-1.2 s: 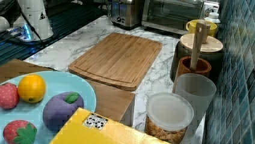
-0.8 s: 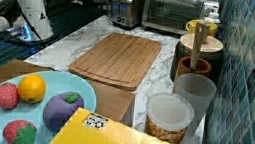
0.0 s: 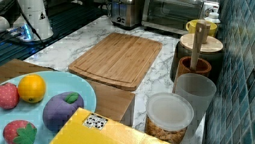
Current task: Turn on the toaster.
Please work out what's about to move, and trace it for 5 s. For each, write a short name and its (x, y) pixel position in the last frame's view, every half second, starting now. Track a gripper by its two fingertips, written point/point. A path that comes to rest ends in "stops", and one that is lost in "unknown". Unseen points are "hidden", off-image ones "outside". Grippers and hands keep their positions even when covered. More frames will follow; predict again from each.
toaster lever: (118, 3) (118, 3) (118, 3) (118, 3) (118, 3) (118, 3) (118, 4) (118, 4) (118, 6) (118, 9) (118, 12)
robot gripper: outside outside outside outside outside outside outside outside (116, 4)/(119, 5) (116, 7)/(119, 8) (116, 10)/(119, 11)

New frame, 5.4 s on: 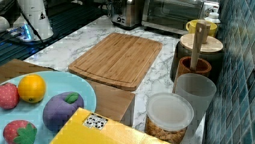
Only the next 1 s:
robot gripper: (116, 12)/(119, 13) (115, 9)/(119, 10) (115, 7)/(118, 8)

